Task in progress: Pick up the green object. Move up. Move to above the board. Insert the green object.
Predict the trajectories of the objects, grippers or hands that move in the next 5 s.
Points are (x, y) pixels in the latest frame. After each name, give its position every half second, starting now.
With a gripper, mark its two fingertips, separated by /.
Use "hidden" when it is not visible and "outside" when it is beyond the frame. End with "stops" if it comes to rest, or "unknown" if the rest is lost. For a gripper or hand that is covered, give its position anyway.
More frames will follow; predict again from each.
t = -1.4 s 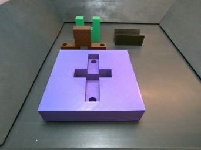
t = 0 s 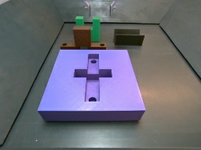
green U-shaped block: (88, 29) (88, 29) (88, 29) (88, 29) (89, 29) (90, 28) (90, 26) (90, 25) hidden hidden hidden
gripper: (110, 15)/(90, 15) (109, 20)/(90, 21) (108, 25)/(90, 25) (108, 26)/(89, 26) (104, 27)/(92, 27) (102, 26)/(94, 26) (102, 26)/(94, 26) (102, 25)/(94, 25) (103, 13)/(94, 13) outside outside

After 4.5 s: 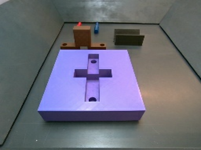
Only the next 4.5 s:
green U-shaped block: hidden hidden hidden hidden (91, 19) (100, 44) (99, 54) (95, 59) (91, 58) (91, 65)
gripper: outside outside outside outside (119, 9)/(100, 8) (126, 44)/(110, 44) (121, 51)/(106, 51) (117, 55)/(102, 55) (112, 54)/(97, 54) (112, 61)/(98, 61)

